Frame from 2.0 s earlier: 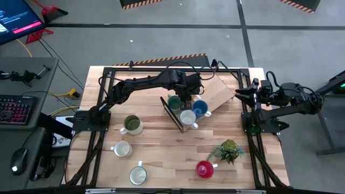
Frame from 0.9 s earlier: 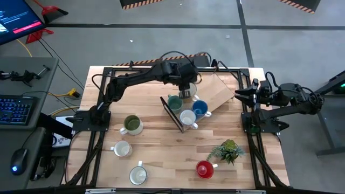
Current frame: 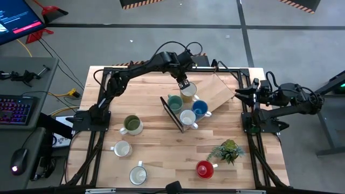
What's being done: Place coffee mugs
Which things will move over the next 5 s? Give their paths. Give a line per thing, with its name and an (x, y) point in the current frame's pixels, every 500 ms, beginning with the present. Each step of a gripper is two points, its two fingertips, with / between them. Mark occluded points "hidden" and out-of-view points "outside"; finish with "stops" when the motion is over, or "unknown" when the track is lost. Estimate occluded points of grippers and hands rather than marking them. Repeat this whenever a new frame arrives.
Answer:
robot's left gripper: (182, 76)/(183, 78) (181, 79)/(182, 81) (182, 82)/(183, 84) (181, 84)/(182, 87) (175, 74)/(176, 76) (158, 79)/(158, 82) (134, 102)/(134, 104) (125, 111)/(126, 113) (128, 114)/(129, 116) (129, 114)/(130, 117) (133, 115)/(134, 118)

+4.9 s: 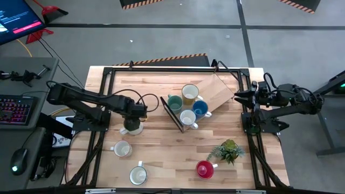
white mug with green interior: (133, 126) (137, 128) (146, 134) (162, 143) (173, 150) (177, 148) (176, 154) stops
robot's left gripper: (133, 115)/(134, 118) (134, 117)/(134, 117) (144, 123)/(144, 123) (163, 134)/(163, 134) (175, 139)/(175, 140) (177, 138)/(177, 138) (176, 144)/(176, 144) (176, 144)/(176, 144) (175, 143)/(176, 146) (178, 140)/(178, 145) (166, 131)/(165, 137)
robot's right gripper: (233, 99)/(233, 95) (234, 100)/(233, 96) (234, 99)/(233, 96) (234, 99)/(234, 95) (234, 99)/(234, 95) (234, 99)/(233, 96) (234, 102)/(233, 98) (234, 102)/(233, 98) (234, 103)/(233, 99) (233, 105)/(233, 101) (233, 106)/(233, 103)

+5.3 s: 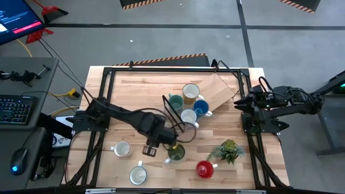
red mug with white handle: (205, 169) (205, 169) (205, 169) (205, 169) (205, 169) (205, 169) (205, 169) (205, 169) (205, 169) (203, 170) (204, 155)
robot's left gripper: (159, 134)/(157, 140) (134, 129)/(134, 135) (133, 129)/(133, 134) (135, 125)/(135, 130) (138, 125)/(139, 130) (139, 125)/(140, 130) (139, 125)/(140, 130) (139, 124)/(140, 129) (139, 124)/(140, 129) (139, 124)/(141, 129) (140, 121)/(141, 126)
robot's right gripper: (234, 107)/(233, 104) (230, 107)/(228, 104) (212, 128)/(210, 124) (209, 153)/(208, 148) (207, 162)/(206, 157) (204, 164)/(204, 159) (203, 164)/(203, 160) (202, 166)/(201, 161) (201, 166)/(200, 161) (200, 163)/(200, 162) (200, 156)/(200, 156)

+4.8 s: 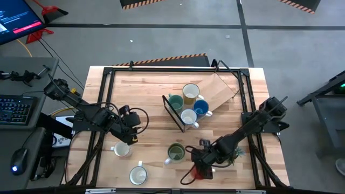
red mug with white handle: (202, 170) (207, 132) (213, 95) (216, 70) (214, 66) (211, 72) (212, 86) (208, 86) (208, 89) (209, 87) (210, 86)
robot's left gripper: (140, 122)/(141, 127) (140, 121)/(142, 126) (141, 120)/(142, 125) (142, 117)/(144, 122) (144, 115)/(146, 119) stops
robot's right gripper: (199, 163)/(199, 163) (204, 129)/(204, 129) (215, 79)/(215, 79) (219, 64)/(219, 64) (218, 63)/(218, 63) (214, 68)/(214, 68) (214, 82)/(214, 82) (209, 82)/(209, 82) (209, 85)/(209, 85) (213, 82)/(213, 82) (214, 82)/(215, 81)

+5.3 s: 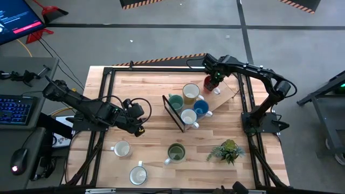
red mug with white handle: (211, 85) (211, 85) (211, 85) (211, 85) (212, 84) (213, 84) (215, 81) (215, 81) stops
robot's right gripper: (213, 83)/(215, 81) (212, 78)/(215, 74) (209, 86)/(212, 82) (202, 89)/(203, 88) (202, 90)/(202, 88) (205, 87)/(206, 86) (207, 84)/(208, 83) (208, 83)/(209, 82) (211, 88)/(212, 87) (215, 87)/(215, 86) (216, 85)/(216, 84)

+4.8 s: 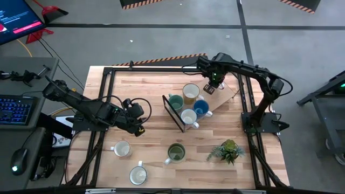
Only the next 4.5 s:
robot's left gripper: (144, 113)/(146, 118) (144, 113)/(146, 118) (144, 113)/(146, 118) (144, 113)/(146, 118) (144, 114)/(146, 118) (144, 114)/(146, 118) (144, 115)/(146, 119) (143, 123)/(145, 127) (130, 133)/(132, 138) (117, 143)/(118, 148)
robot's right gripper: (215, 86)/(216, 85) (216, 84)/(217, 83) (214, 83)/(215, 81) (216, 90)/(217, 89) (218, 98)/(219, 97) (232, 112)/(233, 111) (216, 127)/(216, 126) (208, 127)/(208, 125) (208, 127)/(208, 126) (210, 130)/(210, 128)

